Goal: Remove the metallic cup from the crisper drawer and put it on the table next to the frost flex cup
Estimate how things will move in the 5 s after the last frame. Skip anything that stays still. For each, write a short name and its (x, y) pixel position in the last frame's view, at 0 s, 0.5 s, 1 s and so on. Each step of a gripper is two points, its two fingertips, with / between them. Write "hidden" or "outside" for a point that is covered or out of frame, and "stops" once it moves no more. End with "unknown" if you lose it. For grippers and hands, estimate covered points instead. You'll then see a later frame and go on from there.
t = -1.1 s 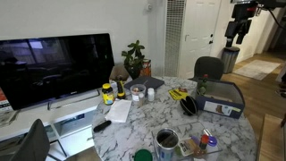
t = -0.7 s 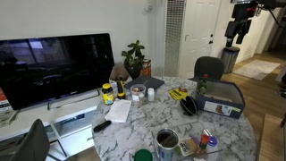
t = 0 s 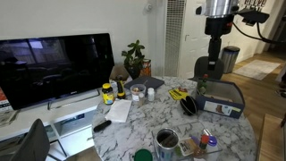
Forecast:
metallic cup with blue stripes: (167, 145) (167, 145) (167, 145) (167, 145) (167, 145) (167, 145) (167, 145) (166, 144) (168, 140) (171, 122) (168, 102)
gripper: (211, 61)/(210, 70) (203, 70)/(203, 81) (204, 106)/(199, 116) (197, 104)/(188, 113) (190, 125)/(177, 131) (187, 128)/(174, 134) (180, 131)/(170, 133) (174, 135)/(173, 135) (175, 132)/(174, 132) (185, 117)/(184, 118) (178, 88)/(177, 88)

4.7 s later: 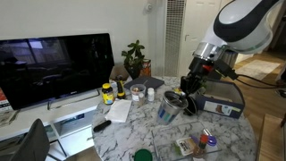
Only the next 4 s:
metallic cup with blue stripes: (171, 108) (166, 96) (158, 101) (150, 106) (134, 111) (133, 107) stops
gripper: (182, 102)/(182, 102) (177, 91)/(176, 91) (174, 90)/(173, 90) (161, 99)/(160, 99) (143, 106)/(142, 106) (141, 104)/(140, 103) (139, 99)/(139, 99) (140, 102)/(139, 102) (141, 101)/(136, 99)

